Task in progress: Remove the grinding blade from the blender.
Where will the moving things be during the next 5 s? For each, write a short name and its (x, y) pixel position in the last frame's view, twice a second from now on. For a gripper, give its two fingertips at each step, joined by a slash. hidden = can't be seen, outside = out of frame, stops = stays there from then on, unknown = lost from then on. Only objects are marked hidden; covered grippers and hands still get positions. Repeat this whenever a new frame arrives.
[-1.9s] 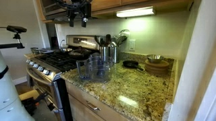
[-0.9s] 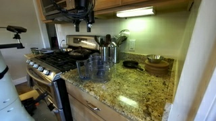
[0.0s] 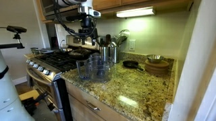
dark grinding blade: (101, 69) (101, 69) (101, 69) (101, 69) (101, 69) (101, 69) (101, 69) (101, 69) (101, 69) (100, 68) (99, 64)
gripper: (94, 45)/(85, 45) (96, 49)/(87, 47) (100, 55)/(92, 53) (102, 56)/(94, 55) (104, 56)/(96, 55) (103, 60)/(96, 58) (101, 62)/(96, 60) (101, 64)/(96, 62) (102, 64)/(97, 62) (102, 64)/(99, 62) (100, 60)/(96, 59)

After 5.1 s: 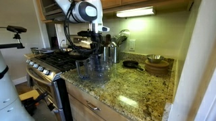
dark grinding blade: (98, 63) (95, 56) (97, 51) (106, 42) (119, 49) (121, 60) (123, 71) (123, 77) stops
gripper: (99, 59)/(96, 57) (96, 50)/(93, 49) (99, 46)/(95, 45) (108, 36)/(105, 36) (121, 43)/(118, 41) (128, 57)/(124, 55) (127, 68)/(124, 65) (126, 73)/(123, 70) (127, 64)/(121, 59) (115, 48)/(108, 44) (106, 44)/(99, 41)

